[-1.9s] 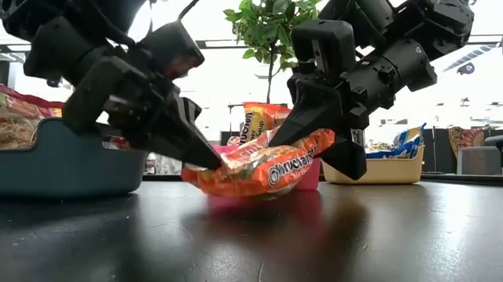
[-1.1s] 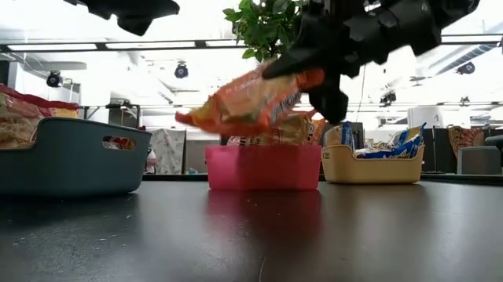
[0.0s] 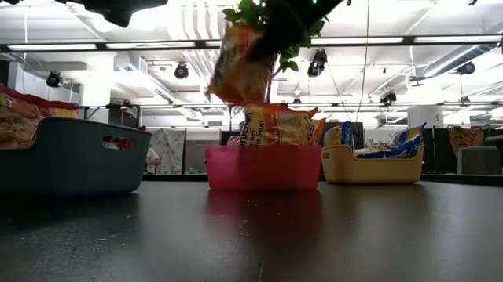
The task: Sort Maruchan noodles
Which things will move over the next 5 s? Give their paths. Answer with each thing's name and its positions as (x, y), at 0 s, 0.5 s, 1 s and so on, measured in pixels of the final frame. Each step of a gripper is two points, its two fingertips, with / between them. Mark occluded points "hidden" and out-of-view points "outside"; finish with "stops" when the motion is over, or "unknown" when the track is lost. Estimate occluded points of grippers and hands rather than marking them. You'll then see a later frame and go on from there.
orange Maruchan noodle packet: (242, 64) (244, 84) (245, 106) (244, 120) (244, 116) (236, 124) (230, 133) (229, 136) (230, 139) (232, 145) (231, 147)
right gripper: (248, 59)/(251, 57) (251, 77)/(254, 74) (252, 94)/(255, 91) (249, 101)/(253, 99) (246, 96)/(251, 93) (247, 94)/(246, 91) (242, 77)/(238, 74) (223, 64)/(219, 61) (222, 89)/(219, 87) (233, 118)/(230, 115) (250, 108)/(247, 105)

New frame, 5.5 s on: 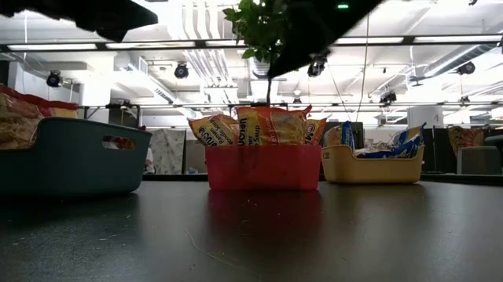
left gripper: (156, 21)/(157, 17) (130, 23)/(129, 19) (122, 36)/(121, 32) (120, 59)/(119, 55) (123, 71)/(123, 68) (122, 76)/(122, 73) stops
right gripper: (271, 78)/(268, 74) (330, 59)/(330, 54) (365, 59)/(365, 55) (391, 45)/(391, 42) (400, 28)/(402, 24) (392, 45)/(393, 42) stops

